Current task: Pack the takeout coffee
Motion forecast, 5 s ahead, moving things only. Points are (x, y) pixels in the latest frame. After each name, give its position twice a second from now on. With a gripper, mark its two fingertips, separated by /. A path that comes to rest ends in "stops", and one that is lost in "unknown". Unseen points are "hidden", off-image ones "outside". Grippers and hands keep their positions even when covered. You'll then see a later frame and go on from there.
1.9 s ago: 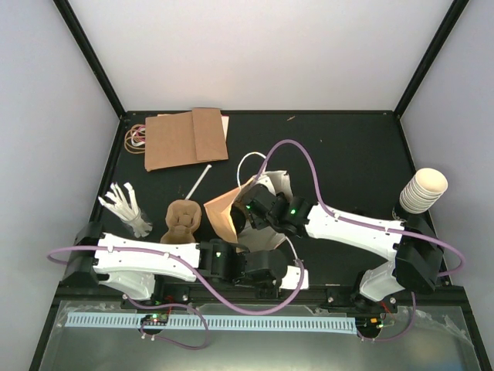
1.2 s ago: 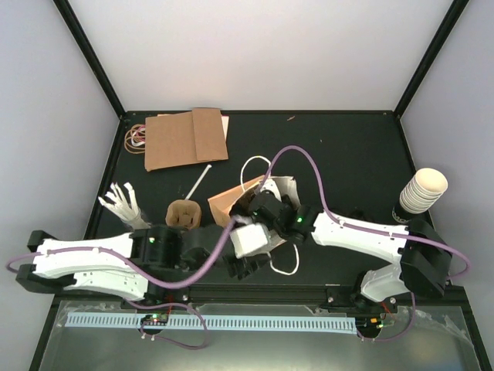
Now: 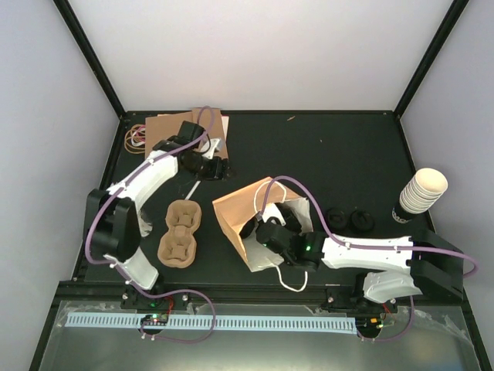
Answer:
brown paper bag with white handles: (259, 223) (258, 226) (254, 232) (250, 233) (249, 231) (249, 231) (248, 229) (247, 227) (247, 225) (248, 221) (249, 218)
robot's left gripper: (217, 176)/(235, 176) (226, 184)/(240, 182) (234, 192)/(243, 191) (242, 200)/(245, 199) (245, 200)/(245, 200) (245, 200)/(245, 200) (244, 199)/(244, 199) (243, 197)/(243, 197) (242, 196)/(242, 196) (239, 196)/(244, 196) (241, 192)/(260, 192)
robot's right gripper: (262, 222)/(280, 210) (260, 227)/(277, 213) (256, 232)/(273, 217) (251, 234)/(267, 218) (249, 234)/(264, 218) (250, 230)/(266, 215) (250, 228)/(266, 213) (248, 224)/(265, 209) (245, 221)/(261, 206) (248, 223)/(264, 208) (260, 226)/(276, 211)

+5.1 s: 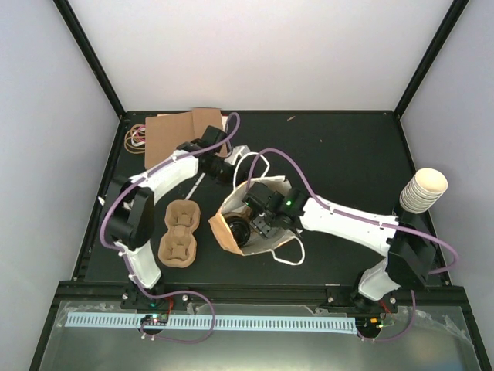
brown paper bag with white handles: (249, 217) (240, 210) (234, 199) (231, 196) (230, 193) (229, 190) (242, 187) (262, 180) (270, 175) stops
robot's left gripper: (241, 184)/(259, 185) (212, 159)/(233, 160) (188, 156)/(213, 161) (184, 165)/(209, 172) (191, 167)/(209, 173) (196, 164)/(207, 168) (216, 165)/(217, 165) (242, 154)/(242, 154) (236, 150)/(258, 151) (177, 151)/(202, 151) (186, 178)/(206, 178)
robot's right gripper: (259, 227)/(274, 211) (251, 221)/(266, 204) (240, 209)/(260, 185) (239, 202)/(261, 178) (232, 179)/(257, 156) (269, 145)/(306, 129) (296, 162)/(334, 151) (316, 168)/(355, 161) (318, 170)/(357, 163) (319, 170)/(358, 164) (315, 176)/(352, 169)

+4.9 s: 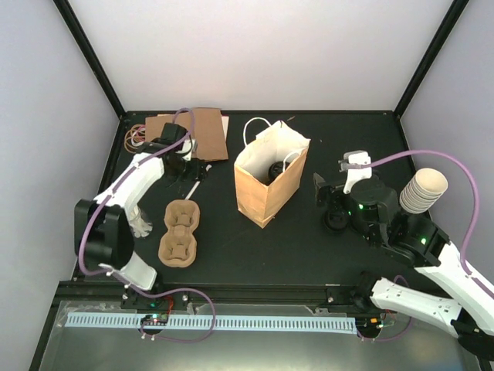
white wrapped straw: (197, 184) (197, 184) (195, 184) (191, 177) (194, 152) (221, 124) (252, 135) (276, 162) hidden hidden hidden
robot's left gripper: (185, 177)/(206, 176) (189, 182)/(205, 182) (191, 186)/(199, 186) (195, 184)/(195, 184) (192, 142)/(194, 142) (217, 115)/(218, 116) (257, 129)/(259, 131) (243, 128)/(263, 144) (146, 167)/(168, 163) (132, 197)/(148, 191) (128, 199)/(138, 194)
robot's right gripper: (315, 175)/(352, 167) (314, 181)/(350, 171) (314, 181)/(349, 170) (315, 182)/(350, 172) (315, 182)/(350, 172) (315, 183)/(350, 172) (322, 183)/(357, 174) (321, 183)/(356, 174) (316, 186)/(350, 176) stops

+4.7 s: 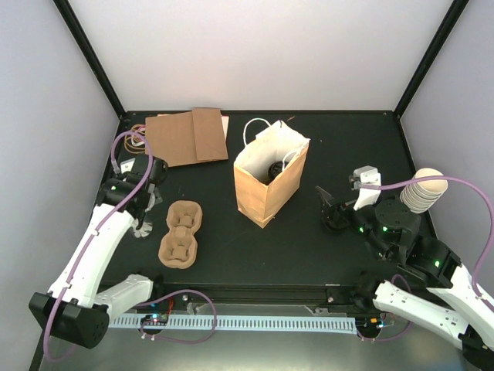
robot's left gripper: (129, 199)/(144, 194) (129, 197)/(135, 195) (124, 187)/(126, 186) (121, 179)/(121, 179) (124, 184)/(124, 184) (122, 199)/(140, 191) (103, 195)/(116, 188) (111, 190)/(119, 186) (117, 194)/(119, 193) (108, 183)/(108, 183) (90, 170)/(90, 170)

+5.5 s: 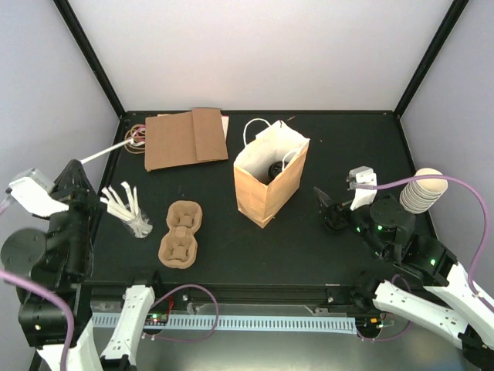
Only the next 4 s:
white wrapped straw: (104, 152) (201, 141) (235, 141) (253, 141) hidden hidden hidden hidden hidden
robot's left gripper: (76, 159)/(76, 159) (166, 130)/(167, 130) (205, 131)/(205, 131) (231, 128)/(231, 128) (195, 128)/(224, 138) (149, 162)/(181, 160) (159, 166)/(189, 167) (156, 173)/(185, 176) (150, 171)/(179, 173)
robot's right gripper: (314, 189)/(348, 178) (315, 189)/(348, 178) (316, 189)/(350, 178) (320, 188)/(355, 178) (317, 187)/(352, 177) (324, 173)/(363, 168) (337, 151)/(372, 152) (345, 167)/(377, 169) (336, 171)/(366, 170)

